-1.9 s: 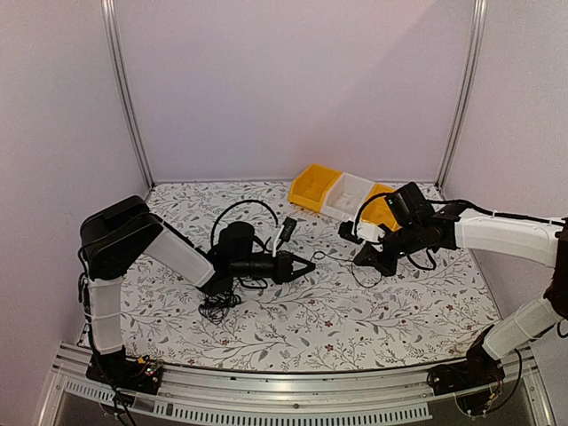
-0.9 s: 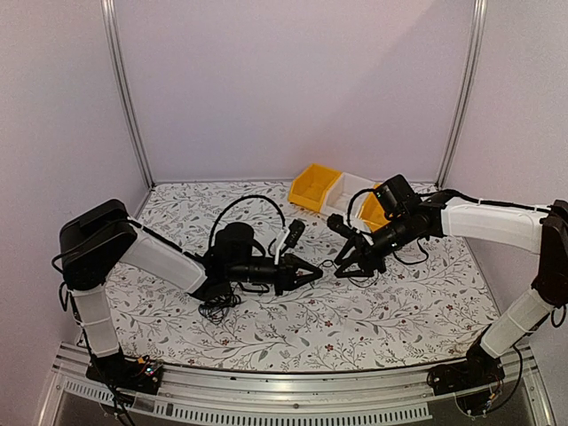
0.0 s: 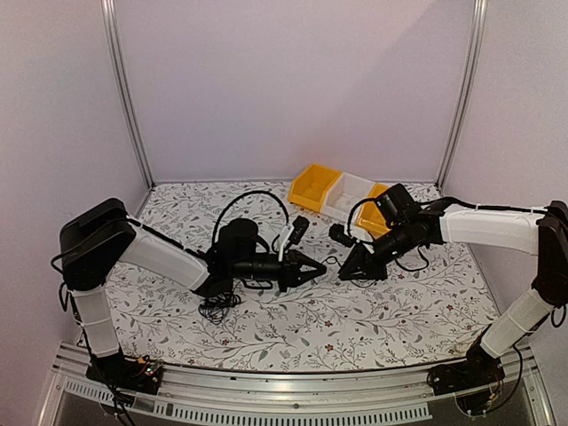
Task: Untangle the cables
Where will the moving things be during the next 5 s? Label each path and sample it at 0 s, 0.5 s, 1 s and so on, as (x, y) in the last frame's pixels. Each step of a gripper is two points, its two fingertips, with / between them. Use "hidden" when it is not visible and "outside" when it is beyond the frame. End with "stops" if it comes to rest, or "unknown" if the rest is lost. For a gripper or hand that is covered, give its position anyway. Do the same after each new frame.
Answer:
robot's left gripper: (325, 270)/(325, 271) (330, 269)/(330, 269) (331, 270)/(332, 271) (331, 266)/(331, 267) (331, 267)/(331, 267) (332, 271)/(332, 271) (335, 269)/(335, 270) stops
robot's right gripper: (340, 278)/(340, 274) (339, 271)/(339, 270) (338, 270)/(338, 270) (338, 272)/(338, 268) (347, 256)/(349, 243) (344, 259)/(345, 251) (342, 262)/(342, 253) (341, 260)/(341, 257) (341, 259)/(341, 256) (351, 253)/(351, 245) (349, 262)/(349, 256)

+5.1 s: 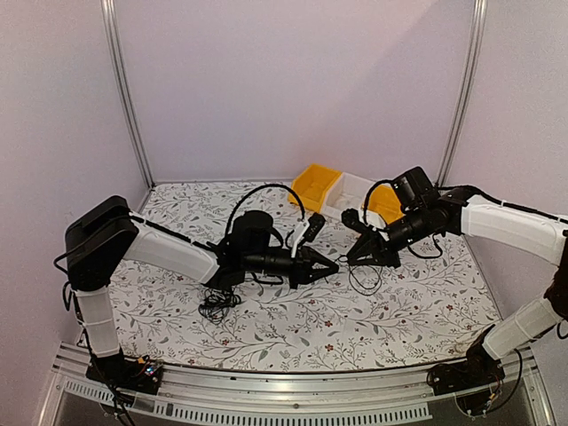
thin black cable: (361, 277) (361, 277) (360, 277) (360, 277) (360, 277) (360, 278) (359, 278) (359, 278) (359, 278) (360, 278) (363, 293)
robot's left gripper: (337, 269)/(338, 270) (336, 267)/(338, 271) (332, 253)/(333, 254) (335, 255)/(340, 261) (334, 255)/(334, 255) (335, 256)/(336, 257) (339, 263)/(339, 263) (339, 264)/(340, 265) (340, 265)/(340, 265) (339, 264)/(340, 266) (328, 247)/(331, 249)

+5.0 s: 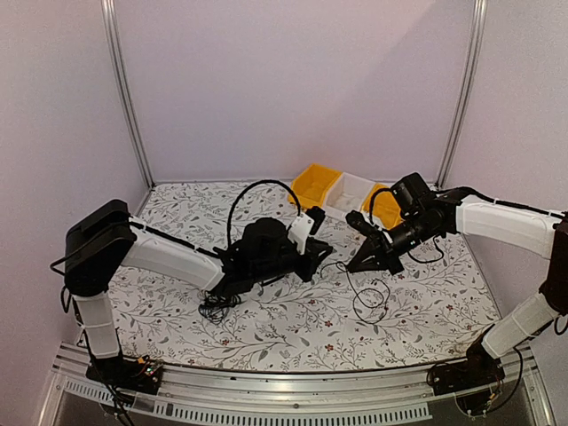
thin black cable: (363, 295) (363, 292) (363, 292) (363, 292) (363, 293) (330, 283) (307, 258) (312, 229) (352, 182) (385, 145) (392, 137)
robot's left gripper: (327, 245)/(330, 248) (303, 257)/(314, 267) (322, 264)/(331, 271) (332, 257)/(337, 260) (338, 253)/(343, 256) (329, 243)/(334, 245) (293, 235)/(300, 235) (274, 218)/(284, 221) (261, 225)/(271, 229) (256, 235)/(266, 239) (254, 240)/(265, 244)
robot's right gripper: (349, 269)/(349, 269) (347, 261)/(347, 261) (347, 261)/(346, 261) (346, 262)/(346, 262) (346, 263)/(346, 262) (346, 266)/(346, 266) (346, 272)/(346, 272) (352, 193)/(352, 193) (383, 112)/(383, 112) (417, 75)/(417, 75) (423, 52)/(423, 52)

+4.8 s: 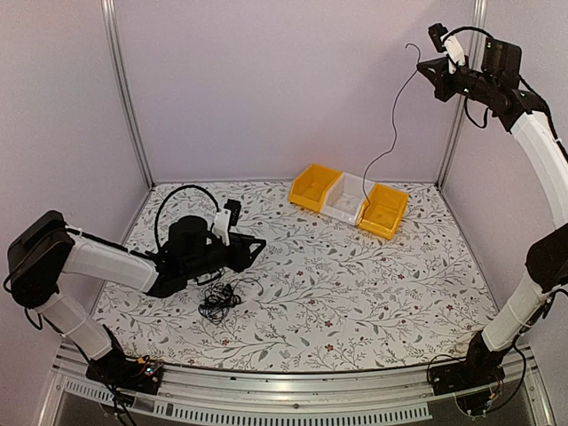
thin black cable: (390, 140) (394, 130) (390, 145) (372, 182) (345, 180) (376, 145) (392, 120) (372, 151) (374, 155) (396, 133) (394, 154)
robot's left gripper: (255, 239)/(265, 243) (255, 241)/(265, 245) (257, 243)/(267, 247) (259, 249)/(269, 253) (260, 253)/(270, 256) (265, 253)/(275, 256) (264, 253)/(274, 256) (265, 254)/(275, 257) (268, 254)/(278, 258) (268, 255)/(278, 258) (269, 260)/(279, 263)
robot's right gripper: (419, 66)/(419, 66) (432, 37)/(432, 37) (418, 77)/(419, 77) (415, 108)/(416, 108) (377, 134)/(377, 134) (407, 74)/(407, 73) (422, 34)/(422, 34) (388, 117)/(388, 117) (410, 63)/(410, 63) (423, 57)/(423, 57) (426, 84)/(426, 84)

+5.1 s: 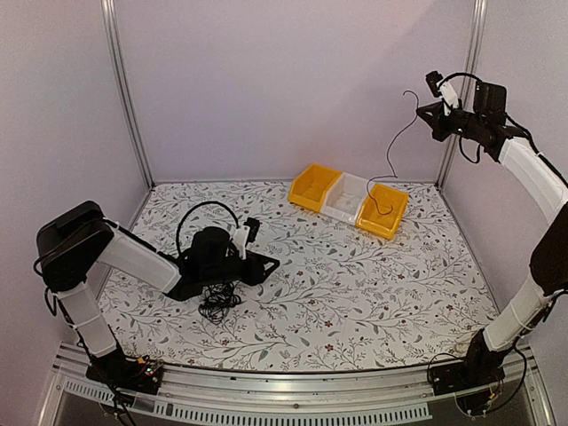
thin black cable: (390, 164) (391, 177) (399, 183) (402, 193) (384, 188) (381, 200) (380, 210) stops
robot's left gripper: (269, 261)/(279, 264) (270, 269)/(279, 272) (272, 269)/(281, 272) (272, 269)/(282, 272) (272, 269)/(282, 272) (273, 269)/(282, 272) (274, 270)/(283, 273) (273, 264)/(282, 267) (240, 237)/(254, 240) (209, 269)/(219, 270) (221, 276)/(232, 276)
robot's right gripper: (419, 111)/(419, 111) (427, 138)/(427, 138) (440, 136)/(440, 136) (431, 160)/(431, 160) (404, 138)/(404, 138) (402, 168)/(402, 168) (393, 198)/(393, 198) (382, 209)/(389, 206) (394, 191)/(404, 184) (384, 217)/(389, 209) (382, 218)/(388, 210)

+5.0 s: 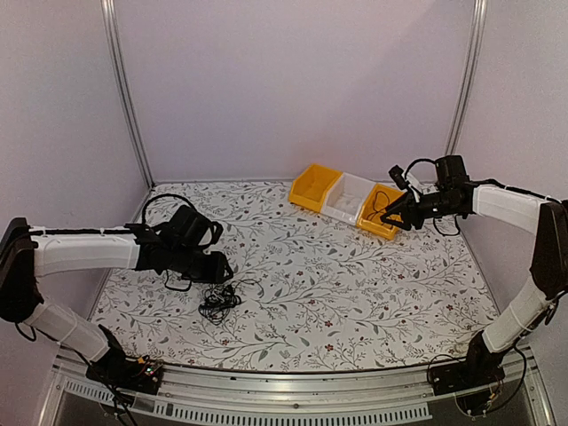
thin black cable: (218, 292) (224, 278) (215, 227) (230, 223) (237, 222) (299, 177) (356, 148) (375, 153) (390, 158) (389, 172) (389, 186)
robot's left gripper: (220, 275)/(232, 275) (228, 250)/(229, 250) (210, 193)/(210, 193) (217, 188)/(217, 188) (224, 192)/(224, 192) (232, 238)/(236, 239) (240, 238)/(246, 239) (241, 237)/(248, 238) (243, 239)/(250, 240) (242, 243)/(249, 244) (244, 245)/(251, 247)
robot's right gripper: (382, 218)/(388, 210) (376, 220)/(379, 214) (276, 235)/(278, 210) (237, 218)/(247, 198) (242, 212)/(242, 212) (325, 146)/(326, 145) (376, 128)/(377, 127) (391, 137)/(392, 137) (408, 141)/(409, 141) (406, 159)/(406, 159) (411, 168)/(411, 168)

